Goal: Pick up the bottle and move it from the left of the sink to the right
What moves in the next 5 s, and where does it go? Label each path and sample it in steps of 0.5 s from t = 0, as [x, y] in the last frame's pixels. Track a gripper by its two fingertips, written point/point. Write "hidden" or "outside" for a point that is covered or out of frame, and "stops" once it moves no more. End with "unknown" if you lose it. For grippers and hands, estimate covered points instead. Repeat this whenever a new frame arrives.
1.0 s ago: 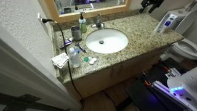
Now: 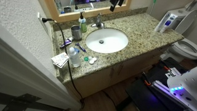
clear plastic water bottle: [74, 58] [74, 58] [74, 58] [74, 58] [74, 58] [74, 58] [74, 58] [74, 58] [73, 54] [78, 36] [95, 28]
gripper: [119, 6]/[112, 11] [111, 10]/[105, 15] [91, 35]/[87, 43] [90, 39]/[87, 49] [79, 44]/[76, 54] [74, 44]/[71, 54] [75, 48]/[72, 58] [74, 51]/[72, 58] [73, 50]/[71, 57] [75, 26]/[72, 33] [106, 15]/[102, 19]

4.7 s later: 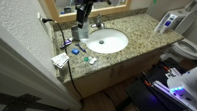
clear plastic water bottle: [83, 30] [101, 27] [118, 23] [134, 20] [140, 21] [152, 21] [155, 21] [156, 21] [155, 23] [154, 25] [154, 26]
gripper: [84, 20]/[81, 26] [110, 14]/[105, 18] [114, 16]/[109, 19] [139, 14]/[133, 14] [144, 16]/[138, 15] [159, 15]/[153, 14] [161, 20]/[154, 18] [163, 18]/[156, 15] [161, 19]/[155, 17] [159, 22]/[153, 20] [159, 25]/[153, 22]

